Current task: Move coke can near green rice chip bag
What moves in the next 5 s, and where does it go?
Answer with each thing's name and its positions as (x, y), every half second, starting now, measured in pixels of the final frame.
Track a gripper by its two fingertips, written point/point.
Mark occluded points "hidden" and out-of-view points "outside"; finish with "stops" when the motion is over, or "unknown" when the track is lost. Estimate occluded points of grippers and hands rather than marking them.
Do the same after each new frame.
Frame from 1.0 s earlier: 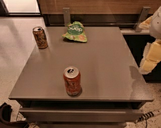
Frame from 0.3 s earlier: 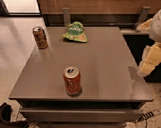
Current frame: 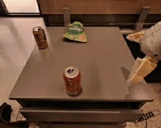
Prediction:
red coke can: (72, 81) (72, 81) (72, 81) (72, 81) (72, 81) (72, 81) (72, 81) (72, 81) (71, 81) (72, 73) (74, 57)
white robot gripper with yellow fingers: (127, 37)/(129, 83) (115, 42)/(118, 88) (100, 45)/(105, 91) (93, 51)/(98, 95) (87, 56)/(91, 99) (81, 61)/(84, 100) (78, 65)/(78, 95) (74, 69)/(72, 90) (72, 71)/(70, 88) (74, 63)/(70, 80) (77, 47)/(72, 62)

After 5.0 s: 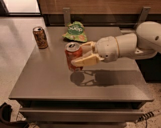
red coke can: (74, 57) (85, 39) (95, 20) (103, 16) (108, 18) (110, 26) (106, 33) (102, 37) (101, 37) (99, 37) (98, 38)
white robot gripper with yellow fingers: (77, 47)/(72, 62) (87, 31)/(82, 42) (97, 14)/(91, 22) (105, 10)/(99, 18) (110, 13)/(104, 20) (112, 22)/(106, 28) (108, 29)/(102, 35) (104, 33)/(99, 38) (103, 33)/(97, 39) (102, 33)/(96, 39) (101, 33)/(95, 39)

